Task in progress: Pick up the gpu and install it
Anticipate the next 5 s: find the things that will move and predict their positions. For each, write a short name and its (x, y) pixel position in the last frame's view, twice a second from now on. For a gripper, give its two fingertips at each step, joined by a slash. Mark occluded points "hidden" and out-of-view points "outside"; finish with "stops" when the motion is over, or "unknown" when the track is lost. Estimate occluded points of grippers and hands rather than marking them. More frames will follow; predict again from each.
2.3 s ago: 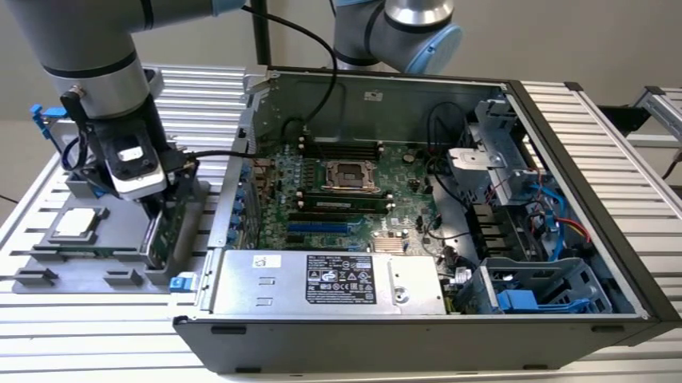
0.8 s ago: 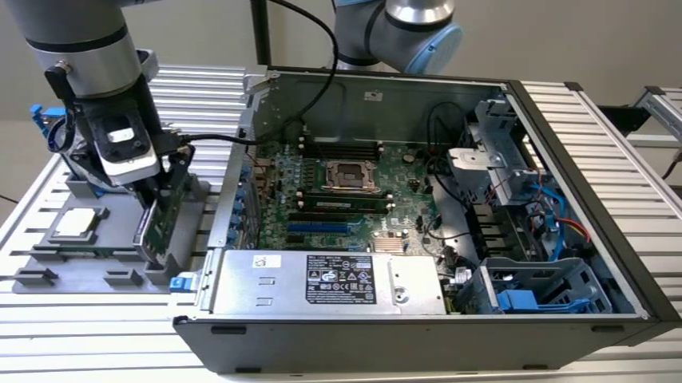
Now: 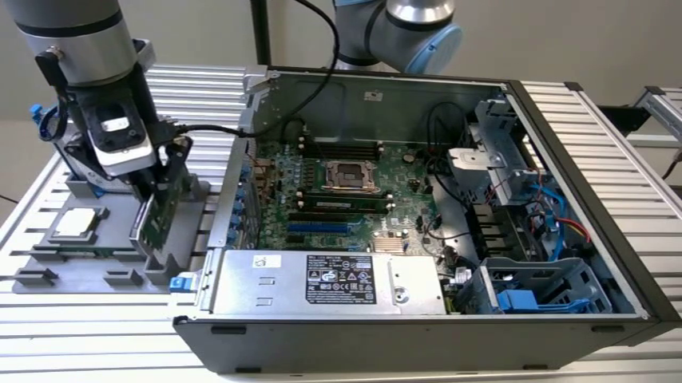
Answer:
green graphics card: (159, 211) (158, 209) (158, 209) (157, 208) (156, 207) (154, 202) (152, 198) (150, 193) (148, 190) (146, 186) (144, 182)
gripper: (153, 200)/(153, 200) (152, 198)/(152, 198) (152, 198)/(152, 198) (152, 198)/(152, 198) (151, 196)/(151, 196) (149, 191)/(149, 191) (147, 186)/(147, 186) (145, 182)/(145, 182) (143, 178)/(143, 178) (141, 174)/(141, 174) (139, 171)/(139, 171)

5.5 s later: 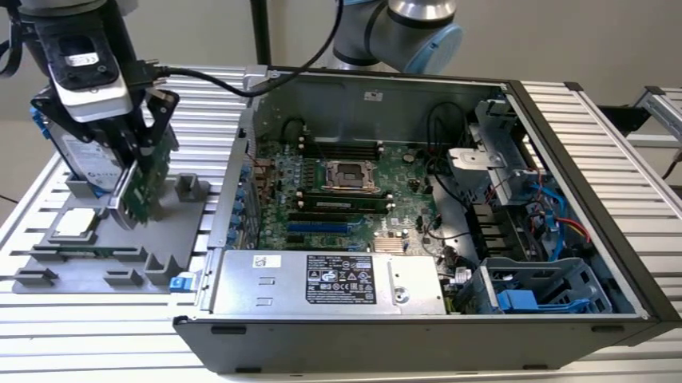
green graphics card: (143, 179) (141, 175) (139, 171) (137, 168) (135, 164) (133, 159) (131, 154) (128, 150) (126, 146) (124, 140) (121, 136)
gripper: (137, 167)/(137, 167) (136, 164)/(136, 164) (134, 160)/(134, 160) (132, 156)/(132, 156) (130, 152)/(130, 152) (127, 147)/(127, 147) (125, 142)/(125, 142) (122, 137)/(122, 137) (120, 132)/(120, 132) (118, 127)/(118, 127) (115, 123)/(115, 123)

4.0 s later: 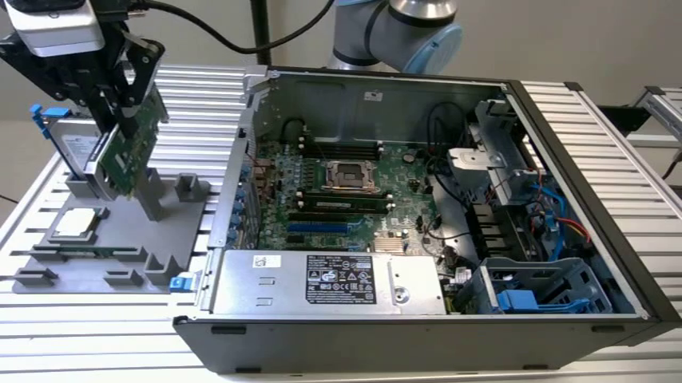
green graphics card: (126, 146) (124, 140) (121, 136) (119, 131) (117, 128) (115, 124) (113, 120) (111, 116) stops
gripper: (120, 132)/(120, 132) (118, 127)/(118, 127) (115, 123)/(115, 123) (113, 118)/(113, 118) (111, 114)/(111, 114) (109, 110)/(109, 110) (107, 106)/(107, 106) (106, 103)/(106, 103) stops

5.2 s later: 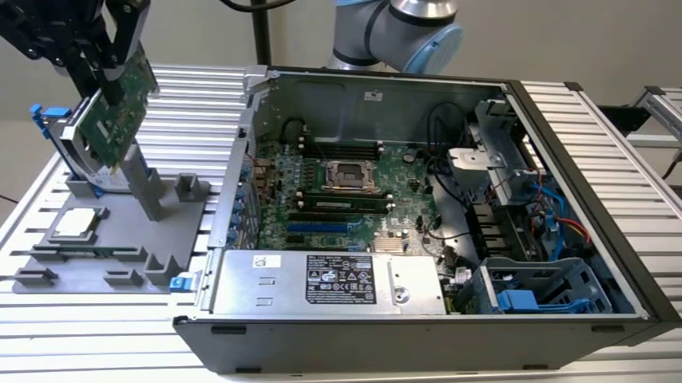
green graphics card: (110, 113) (107, 107) (105, 102) (103, 99) (102, 98) (104, 98) (107, 99) (110, 100) (113, 100) (117, 101) (121, 101)
gripper: (104, 99)/(104, 99) (101, 93)/(101, 93) (99, 88)/(99, 88) (97, 85)/(97, 85) (97, 84)/(97, 84) (99, 84)/(99, 84) (102, 84)/(102, 84) (105, 84)/(105, 84) (107, 85)/(107, 85) (110, 85)/(110, 85) (113, 85)/(113, 85)

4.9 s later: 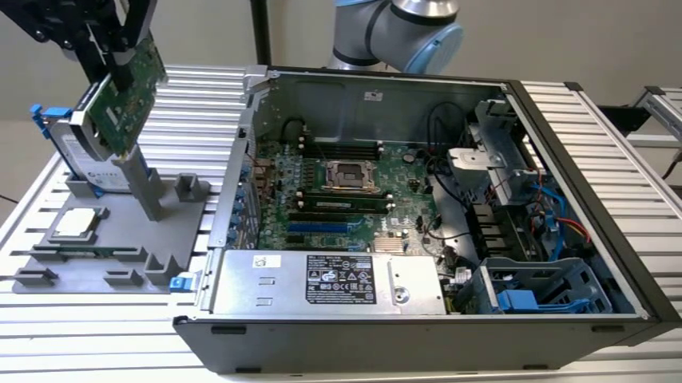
green graphics card: (119, 101) (126, 102) (134, 103) (143, 105) (151, 105) (160, 106) (168, 107) (177, 107) (185, 108) (194, 108) (202, 109)
gripper: (112, 85)/(112, 85) (119, 85)/(119, 85) (128, 85)/(128, 85) (137, 86)/(137, 86) (147, 86)/(147, 86) (155, 86)/(155, 86) (164, 86)/(164, 86) (172, 86)/(172, 86) (182, 87)/(182, 87) (191, 87)/(191, 87) (200, 87)/(200, 87)

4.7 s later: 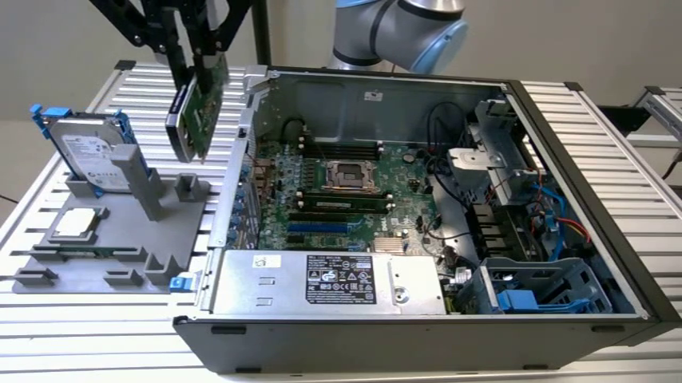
green graphics card: (197, 109) (206, 109) (214, 109) (223, 110) (232, 110) (242, 111) (251, 111) (261, 111) (271, 112) (278, 112) (286, 112)
gripper: (195, 87)/(195, 87) (204, 87)/(204, 87) (213, 88)/(213, 88) (222, 88)/(222, 88) (232, 88)/(232, 88) (241, 88)/(241, 88) (251, 89)/(251, 89) (261, 89)/(261, 89) (272, 89)/(272, 89) (280, 90)/(280, 90) (288, 90)/(288, 90)

